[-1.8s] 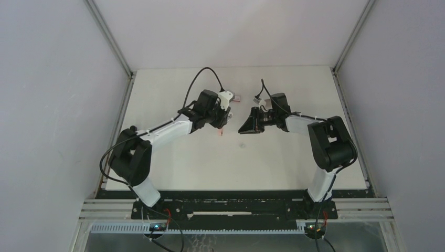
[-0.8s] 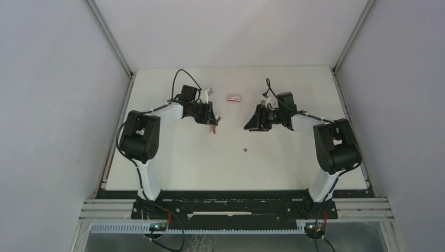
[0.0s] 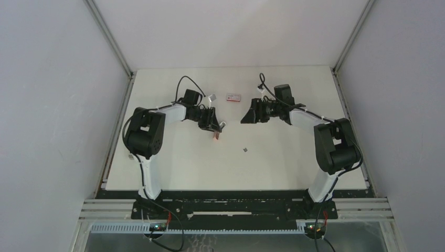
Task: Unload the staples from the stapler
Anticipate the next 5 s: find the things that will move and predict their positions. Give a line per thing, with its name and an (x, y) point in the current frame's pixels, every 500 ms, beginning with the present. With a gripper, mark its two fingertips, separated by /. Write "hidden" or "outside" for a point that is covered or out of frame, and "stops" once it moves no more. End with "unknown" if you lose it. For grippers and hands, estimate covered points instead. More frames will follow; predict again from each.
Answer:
small red and white stapler: (219, 130) (226, 135) (231, 138) (232, 139) (232, 140) (232, 140) (232, 139) (232, 137) stops
robot's left gripper: (219, 131)/(222, 131) (231, 136)/(233, 136) (233, 138)/(235, 138) (234, 140)/(235, 140) (235, 140)/(236, 140) (234, 141)/(236, 141) (229, 135)/(234, 136) (219, 124)/(228, 130) (223, 126)/(232, 135) stops
robot's right gripper: (241, 122)/(248, 121) (238, 126)/(243, 123) (240, 128)/(242, 127) (241, 130)/(242, 130) (240, 132)/(241, 132) (240, 132)/(240, 132) (241, 133)/(241, 133) (241, 132)/(241, 132) (241, 131)/(241, 131) (242, 131)/(243, 132) (244, 130)/(247, 131)

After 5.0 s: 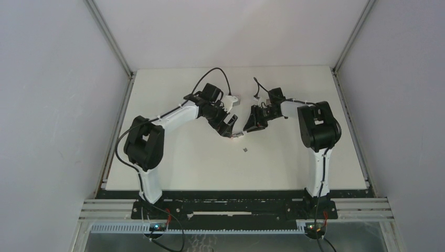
small red and white stapler: (235, 135) (235, 134) (235, 134) (235, 134) (235, 134) (235, 134) (235, 134) (234, 133) (222, 127) (212, 118) (210, 115)
robot's left gripper: (221, 125)/(231, 136) (204, 106)/(216, 117) (168, 108)/(184, 115) (163, 122)/(178, 130) stops
robot's right gripper: (244, 129)/(247, 130) (251, 122)/(257, 121) (247, 127)/(252, 118) (244, 135)/(241, 120) (239, 143)/(234, 129) (235, 141)/(233, 130) (233, 140)/(232, 133) (232, 139)/(232, 134) (220, 131)/(220, 126) (207, 119)/(209, 116) (207, 119)/(210, 114)

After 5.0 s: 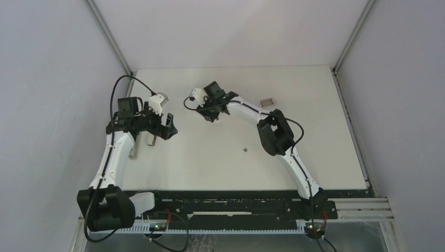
small red and white stapler: (210, 115) (210, 115) (210, 115) (209, 115) (209, 115) (209, 115) (209, 115) (209, 115) (209, 115) (209, 115) (196, 100)
robot's left gripper: (162, 122)/(177, 131) (162, 122)/(177, 131) (162, 122)/(176, 130) (160, 120)/(175, 128) (162, 117)/(178, 122) (188, 109)/(204, 113) (202, 113)/(216, 117) (205, 115)/(216, 117) (207, 117)/(215, 118) (208, 117)/(212, 118) (200, 107)/(204, 108)
robot's right gripper: (207, 120)/(210, 113) (207, 121)/(214, 112) (213, 123)/(220, 116) (201, 138)/(207, 130) (223, 128)/(231, 119) (264, 118)/(278, 109) (267, 114)/(280, 104) stops

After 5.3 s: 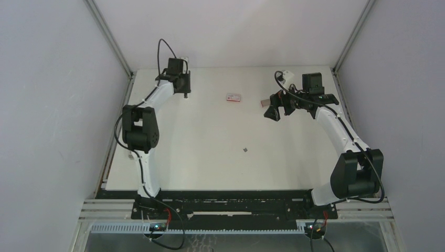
small red and white stapler: (186, 88) (181, 86) (181, 95) (182, 97) (182, 99) (182, 100) (182, 100) (182, 100) (182, 100) (182, 100) hidden
small beige stapler: hidden hidden hidden hidden hidden hidden (152, 139) (152, 139) (152, 139) (157, 139) (180, 135)
robot's left gripper: (185, 90)/(189, 90) (179, 88)/(184, 88) (181, 97)/(185, 97) (181, 100)/(186, 100) (180, 102)/(187, 102) (169, 99)/(186, 99) (144, 123)/(162, 124) (147, 130)/(161, 130) (150, 135)/(158, 135) (153, 135)/(156, 135) (181, 129)/(184, 131)
robot's right gripper: (265, 115)/(277, 105) (266, 114)/(279, 105) (268, 114)/(280, 104) (268, 113)/(281, 104) (269, 113)/(281, 104) (269, 113)/(281, 104) (258, 119)/(269, 107) (254, 123)/(264, 110) (255, 122)/(264, 110) (254, 123)/(264, 110) (244, 132)/(250, 122)

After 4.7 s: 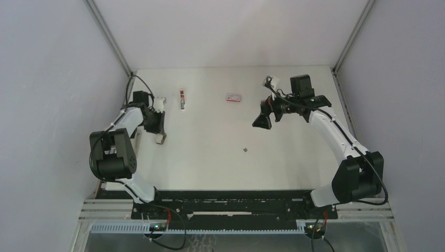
small beige stapler: (161, 138) (199, 133) (211, 134) (222, 136) (222, 138) (222, 138) (222, 137) (225, 132) (228, 127) (229, 127) (227, 132)
robot's left gripper: (160, 133)/(164, 134) (199, 127)/(201, 130) (220, 131)/(221, 135) (223, 130)/(224, 134) (223, 132)/(224, 136) (223, 132)/(224, 136) (223, 131)/(224, 135) (221, 127)/(222, 131) (217, 124)/(218, 128) (214, 121)/(220, 133) (218, 113)/(226, 128)
robot's right gripper: (252, 125)/(260, 112) (236, 135)/(240, 129) (228, 134)/(230, 136) (226, 136)/(227, 138) (227, 135)/(228, 136) (228, 135)/(228, 136) (229, 135)/(229, 135) (233, 131)/(233, 132) (238, 126)/(238, 127) (238, 127)/(238, 127) (237, 132)/(237, 132)

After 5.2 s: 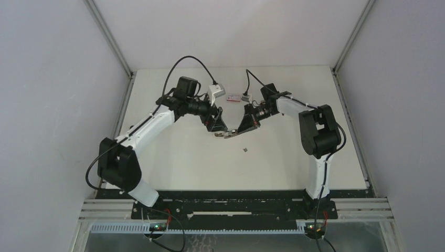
robot's left gripper: (221, 115)/(228, 129) (226, 124)/(230, 133) (229, 131)/(230, 135) (229, 135)/(229, 139) (229, 137)/(230, 141) (230, 139)/(230, 142) (231, 141)/(231, 143) (229, 139)/(230, 140) (224, 128)/(226, 131) (229, 133)/(231, 137) (231, 136)/(232, 140)
robot's right gripper: (237, 132)/(237, 133) (240, 133)/(240, 133) (239, 135)/(239, 135) (239, 135)/(239, 135) (239, 136)/(239, 136) (239, 135)/(239, 135) (239, 136)/(239, 136) (244, 129)/(246, 127) (256, 116)/(259, 115) (268, 107)/(272, 106) (270, 106)/(274, 105)

